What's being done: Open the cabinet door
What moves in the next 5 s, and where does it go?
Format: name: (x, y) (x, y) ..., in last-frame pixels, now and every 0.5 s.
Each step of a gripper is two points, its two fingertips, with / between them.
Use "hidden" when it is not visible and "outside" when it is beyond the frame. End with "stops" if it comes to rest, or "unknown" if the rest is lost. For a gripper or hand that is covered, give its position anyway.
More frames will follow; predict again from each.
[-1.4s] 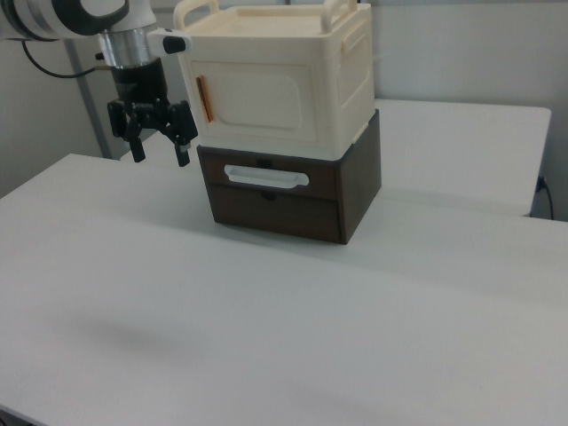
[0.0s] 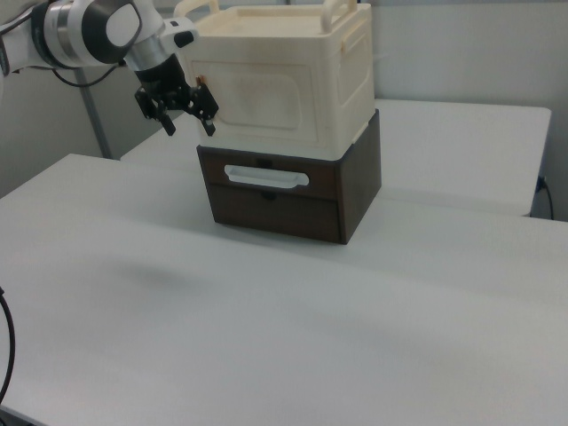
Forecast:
cream cabinet door with copper handle: (254, 102) (254, 102) (254, 102) (254, 102) (252, 106) (250, 107) (248, 108) (247, 112) (245, 116) (252, 121) (263, 127)
gripper: (212, 134)/(175, 135) (211, 96)/(178, 92) (213, 86)/(187, 85) (210, 87)/(199, 88) (199, 96)/(192, 97) (206, 119)/(175, 120) (202, 55)/(164, 55) (203, 65)/(166, 65) (206, 85)/(169, 87) (211, 103)/(173, 104) (245, 133)/(207, 130)

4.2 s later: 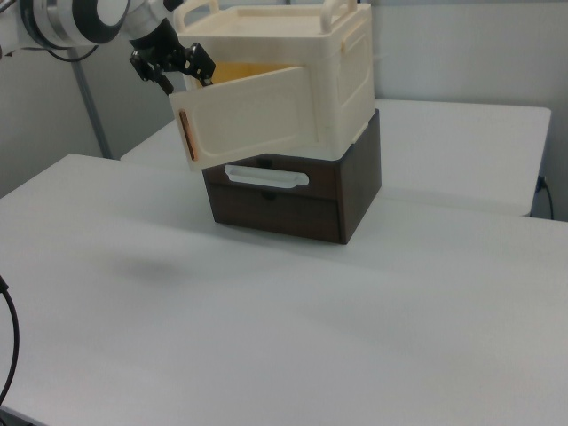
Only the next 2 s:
cream cabinet door with copper handle: (245, 118) (256, 124) (268, 130) (282, 134) (291, 135)
gripper: (210, 90)/(173, 92) (226, 119)/(188, 118) (241, 137)/(203, 135) (233, 155)/(195, 150) unknown

